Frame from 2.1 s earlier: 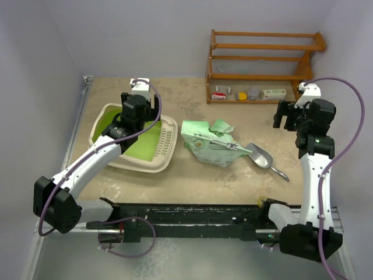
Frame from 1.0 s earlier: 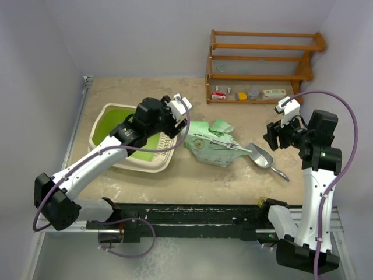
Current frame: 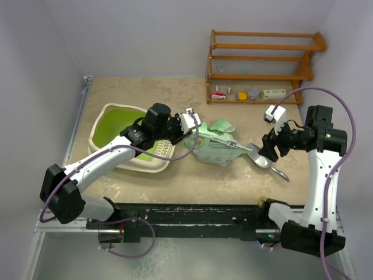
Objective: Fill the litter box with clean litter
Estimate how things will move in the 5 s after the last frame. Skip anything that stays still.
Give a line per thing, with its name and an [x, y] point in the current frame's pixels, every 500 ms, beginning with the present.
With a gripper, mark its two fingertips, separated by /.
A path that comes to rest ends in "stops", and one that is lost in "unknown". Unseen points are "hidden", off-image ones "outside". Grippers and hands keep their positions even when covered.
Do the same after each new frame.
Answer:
robot's right gripper: [259, 152]/[267, 139] [254, 140]/[255, 139] [239, 148]/[245, 133] [236, 153]/[241, 139] [233, 150]/[238, 136] [232, 145]/[236, 130] [229, 147]/[234, 132] [229, 147]/[234, 132] [230, 146]/[234, 131] [228, 135]/[243, 115] [229, 140]/[241, 120]

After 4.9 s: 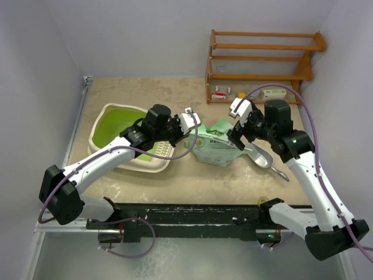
robot's right gripper: [228, 137]/[241, 118] [234, 153]/[243, 131] [235, 154]/[239, 135] [234, 154]/[238, 135] [234, 152]/[238, 134] [233, 151]/[237, 132] [225, 125]/[242, 109] [236, 120]/[243, 111] [224, 144]/[232, 125] [226, 160]/[230, 142] [223, 149]/[227, 133]

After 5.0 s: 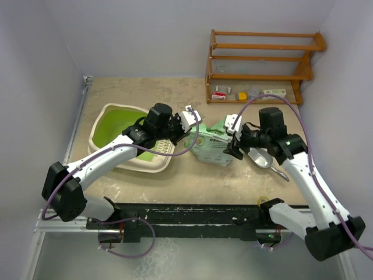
light green litter bag: [215, 143] [216, 143] [216, 143] [216, 143] [216, 143] [216, 143] [216, 143] [216, 143] [216, 143] [217, 139] [216, 134]
white bag clip: [228, 142] [229, 141] [230, 139] [230, 139] [230, 139] [230, 138] [237, 119] [259, 110] [273, 114] [276, 124] [275, 127]
robot's left gripper: [189, 133]/[190, 135] [189, 133]/[190, 134] [189, 131]/[190, 133] [189, 131]/[190, 133] [189, 131]/[190, 133] [189, 132]/[190, 133] [189, 132]/[190, 133] [189, 132]/[190, 133] [189, 131]/[189, 132] [190, 119]/[191, 120] [189, 111]/[190, 111]
robot's right gripper: [223, 150]/[227, 134] [238, 116]/[249, 103] [239, 141]/[245, 124] [231, 145]/[235, 129] [228, 139]/[231, 129] [230, 134]/[230, 134] [238, 115]/[239, 115] [270, 95]/[270, 95] [278, 109]/[279, 109] [277, 118]/[278, 118] [277, 120]/[278, 120]

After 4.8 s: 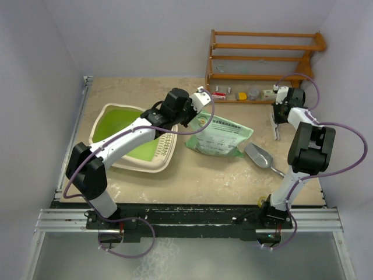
light green litter bag: [218, 135] [213, 132] [209, 130] [208, 132] [207, 134] [205, 139] stops
robot's left gripper: [191, 112]/[191, 113] [185, 106]/[185, 107] [182, 106]/[183, 107] [181, 114]/[182, 115] [178, 108]/[183, 114] [173, 104]/[184, 119] [169, 109]/[181, 123] [173, 111]/[183, 119] [182, 123]/[188, 129] [195, 125]/[195, 126] [184, 123]/[185, 124]
robot's right gripper: [277, 120]/[277, 120] [278, 121]/[278, 121] [275, 116]/[284, 114] [254, 119]/[261, 117] [248, 126]/[254, 123] [243, 131]/[246, 130] [242, 140]/[243, 138] [243, 146]/[248, 140] [246, 137]/[255, 130] [247, 136]/[256, 129] [251, 130]/[261, 122]

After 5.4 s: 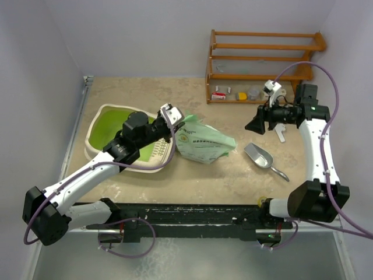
robot's left gripper: [184, 121]/[185, 122] [186, 127]/[187, 128] [186, 128]/[187, 129] [186, 129]/[187, 130] [186, 129]/[187, 130] [187, 130]/[188, 131] [191, 119]/[195, 127] [195, 123]/[196, 125] [195, 126]/[195, 127] stops
robot's right gripper: [245, 127]/[252, 119] [225, 132]/[232, 125] [220, 131]/[226, 122] [218, 135]/[224, 125] [215, 144]/[219, 134] [219, 139]/[219, 139] [228, 128]/[228, 128] [230, 125]/[230, 125] [230, 126]/[230, 126] [225, 133]/[236, 124] [235, 142]/[247, 133]

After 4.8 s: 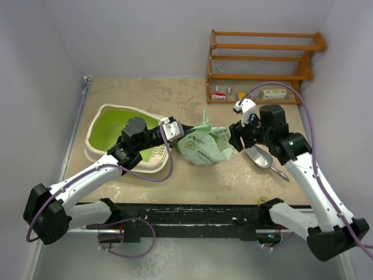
metal scoop: [265, 160] [265, 160] [265, 160] [265, 160] [267, 159] [267, 157] [267, 157] [267, 157] [272, 153] stops
robot's left gripper: [194, 128]/[195, 129] [194, 127]/[195, 129] [193, 127]/[194, 128] [193, 126]/[194, 128] [182, 112]/[191, 129] [182, 113]/[190, 129] [186, 111]/[195, 129] [177, 106]/[188, 122] [177, 107]/[188, 122] [178, 108]/[188, 123] [180, 110]/[191, 128]
robot's right gripper: [230, 140]/[241, 131] [259, 138]/[279, 132] [278, 146]/[295, 145] [267, 160]/[279, 155] [270, 158]/[274, 156] [277, 142]/[277, 142] [274, 133]/[282, 129] [266, 155]/[272, 152] [272, 141]/[279, 137] [269, 150]/[274, 145] [273, 145]/[273, 145]

